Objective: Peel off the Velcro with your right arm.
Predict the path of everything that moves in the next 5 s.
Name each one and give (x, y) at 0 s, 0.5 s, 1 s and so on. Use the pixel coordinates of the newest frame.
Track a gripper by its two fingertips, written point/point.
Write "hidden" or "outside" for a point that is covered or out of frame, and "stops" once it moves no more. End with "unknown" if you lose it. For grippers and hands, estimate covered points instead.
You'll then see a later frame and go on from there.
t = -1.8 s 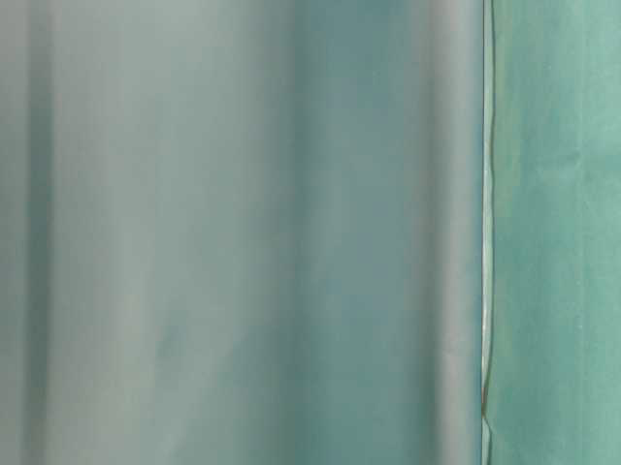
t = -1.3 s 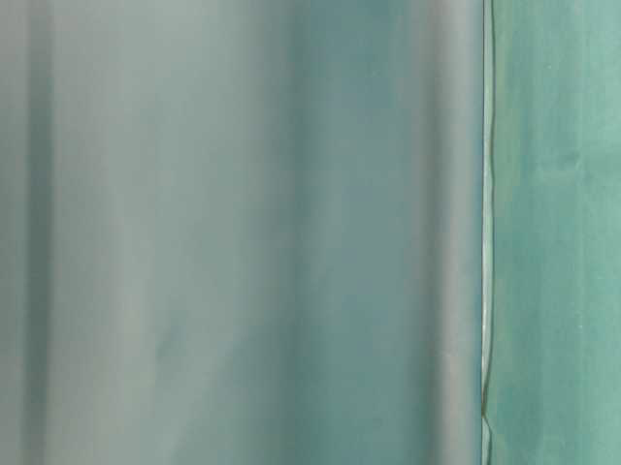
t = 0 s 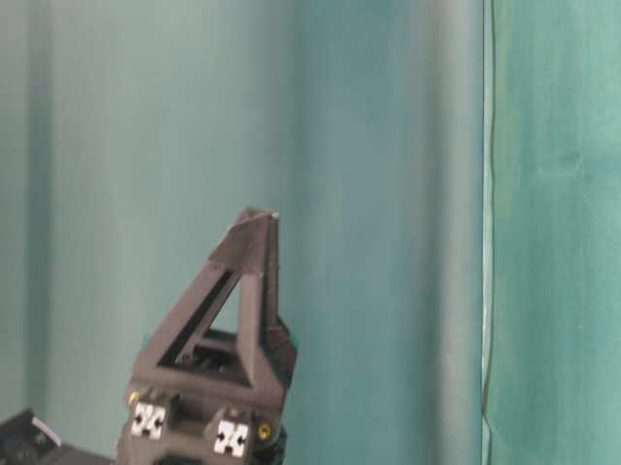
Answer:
black Velcro strap bundle: hidden hidden hidden hidden hidden hidden hidden (535, 211) (466, 231) (347, 265) (297, 284)
left gripper: (270, 214)/(256, 210) (385, 233)/(372, 225) (533, 245)/(497, 238) outside outside outside outside (555, 235)/(544, 224) (480, 247)/(478, 242) (350, 268)/(363, 273) (292, 281)/(313, 290)
right gripper: outside outside outside outside outside outside outside outside outside (165, 37)/(223, 0) (182, 66)/(241, 31)

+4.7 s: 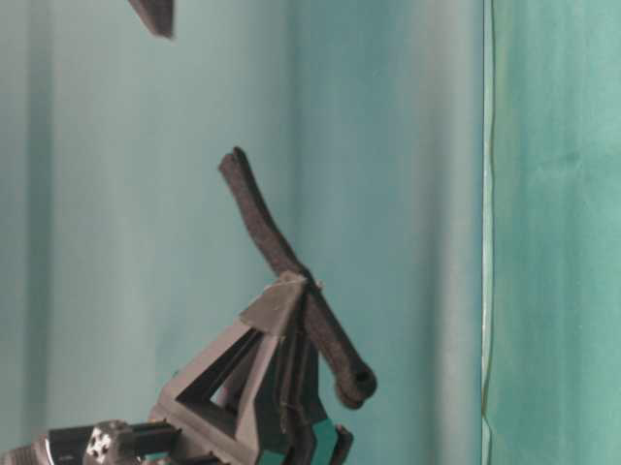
black Velcro strap bundle: (297, 279) (296, 287) (299, 294) (304, 299) (303, 300) (303, 303) (303, 306) stops
left gripper: (295, 277)/(314, 286) (290, 284)/(313, 293) (290, 290)/(315, 299) (296, 294)/(319, 303) stops
right gripper: (165, 37)/(223, 0) (195, 87)/(254, 53) (222, 134)/(284, 103) (239, 168)/(304, 141) (245, 175)/(310, 149) (239, 186)/(300, 162) (236, 194)/(284, 175) (237, 190)/(255, 185) (236, 193)/(254, 189) (236, 193)/(248, 192) (242, 196)/(254, 195)

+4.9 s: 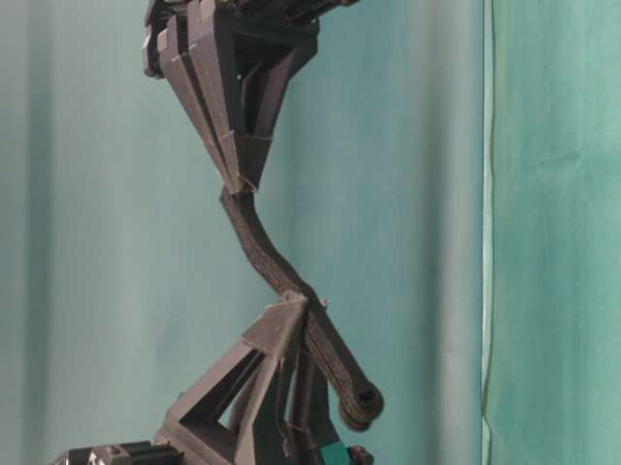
black Velcro strap bundle: (304, 308) (306, 315) (309, 324) (312, 334) (314, 345) (320, 349) (327, 353) (346, 379) (349, 385) (344, 377) (337, 358)
left gripper: (297, 295)/(320, 305) (293, 296)/(317, 305) (291, 297)/(315, 305) (295, 299)/(318, 306) (298, 301)/(320, 308) (305, 308)/(327, 315) (312, 314)/(333, 321) (330, 327)/(350, 333) (334, 331)/(352, 334) (330, 330)/(349, 334) (322, 325)/(343, 330)
right gripper: (236, 192)/(248, 191) (265, 213)/(278, 212) (296, 237)/(308, 234) (327, 263)/(340, 260) (359, 290)/(373, 286) (355, 298)/(368, 295) (350, 307)/(364, 303) (369, 340)/(383, 335) (379, 352)/(393, 346) (386, 341)/(400, 335) (387, 319)/(401, 313)

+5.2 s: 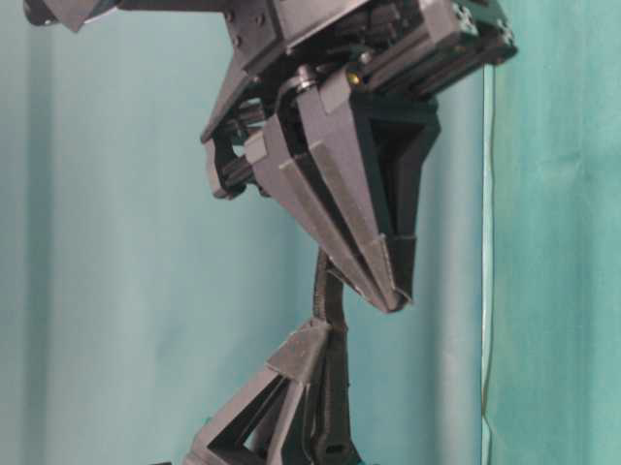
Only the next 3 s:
black Velcro strap bundle: (335, 351) (332, 354) (329, 357) (323, 384) (321, 393) (329, 396) (334, 397)
left gripper: (319, 323)/(341, 328) (318, 338)/(338, 343) (316, 354)/(336, 358) (312, 386)/(333, 390) (313, 398)/(331, 401) (326, 402)/(341, 405) (334, 404)/(346, 407)
right gripper: (386, 311)/(401, 305) (368, 262)/(402, 245) (349, 213)/(402, 185) (334, 165)/(389, 131) (324, 139)/(368, 111) (323, 137)/(352, 117) (329, 131)/(346, 112)

